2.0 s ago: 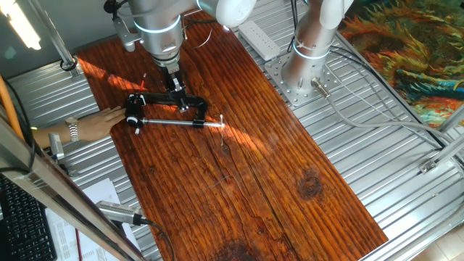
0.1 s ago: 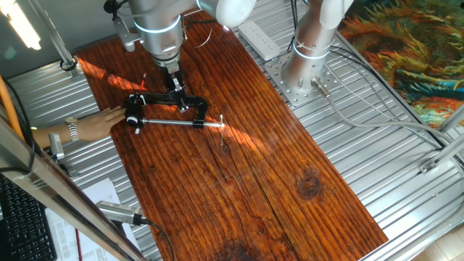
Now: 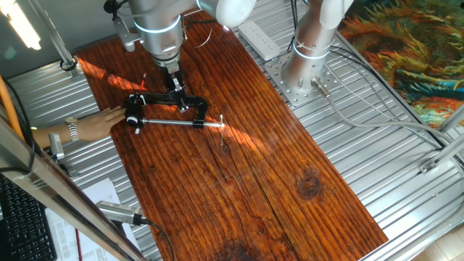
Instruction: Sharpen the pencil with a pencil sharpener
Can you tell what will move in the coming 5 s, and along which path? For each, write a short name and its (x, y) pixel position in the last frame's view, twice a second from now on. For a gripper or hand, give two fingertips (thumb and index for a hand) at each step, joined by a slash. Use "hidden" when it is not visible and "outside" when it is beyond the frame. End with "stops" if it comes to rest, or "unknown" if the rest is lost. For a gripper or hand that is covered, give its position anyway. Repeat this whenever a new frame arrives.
gripper: (182, 110)/(169, 87) (183, 109)/(169, 88) (180, 106)/(172, 95) (177, 101)/(176, 101) stops

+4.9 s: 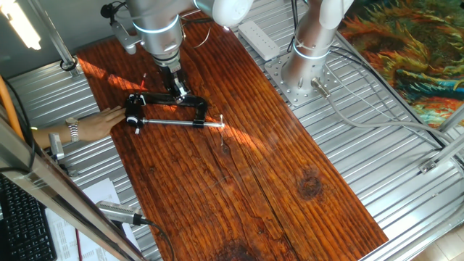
human hand: (116, 110)/(128, 107) (116, 110)/(128, 107) (116, 110)/(128, 107) (116, 110)/(128, 107) (116, 110)/(128, 107) (116, 110)/(128, 107) (113, 111)/(126, 107) (100, 115)/(114, 105) (87, 120)/(102, 104) outside outside
gripper: (178, 100)/(178, 100) (178, 100)/(178, 100) (179, 100)/(179, 100) (178, 101)/(178, 101) (176, 102)/(176, 102) (166, 101)/(166, 101) (149, 110)/(149, 110) (144, 116)/(144, 116) (141, 120)/(141, 120) stops

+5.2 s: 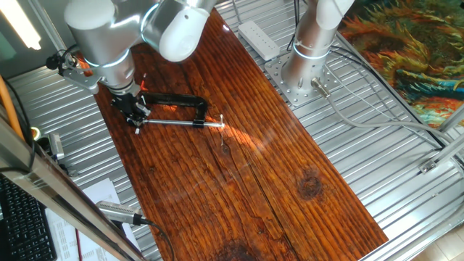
human hand: outside outside outside outside outside outside outside outside (70, 129)/(80, 120) (85, 126)/(95, 116) (110, 121)/(120, 110)
gripper: (139, 123)/(139, 123) (139, 123)/(139, 123) (140, 122)/(140, 122) (138, 124)/(138, 124) (133, 129)/(133, 129) (129, 133)/(123, 133) (130, 133)/(125, 133) (130, 132)/(130, 132) (134, 132)/(129, 132) (135, 130)/(129, 130) (139, 130)/(133, 130)

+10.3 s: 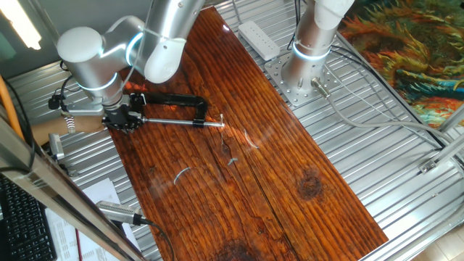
gripper: (131, 131)/(128, 131) (132, 132)/(129, 132) (131, 132)/(129, 132) (131, 131)/(129, 131) (131, 132)/(129, 132) (132, 130)/(130, 130) (130, 129)/(128, 129) (125, 126)/(123, 126) (122, 124)/(120, 124) (121, 122)/(119, 123) (124, 121)/(122, 121)

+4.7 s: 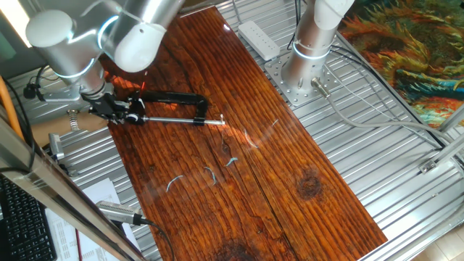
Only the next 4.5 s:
gripper: (121, 122)/(119, 122) (129, 120)/(126, 120) (133, 121)/(131, 121) (140, 123)/(138, 123) (143, 127)/(140, 126) (141, 130)/(138, 130) (137, 131)/(134, 131) (132, 130)/(130, 130) (126, 128)/(124, 128) (123, 124)/(121, 124)

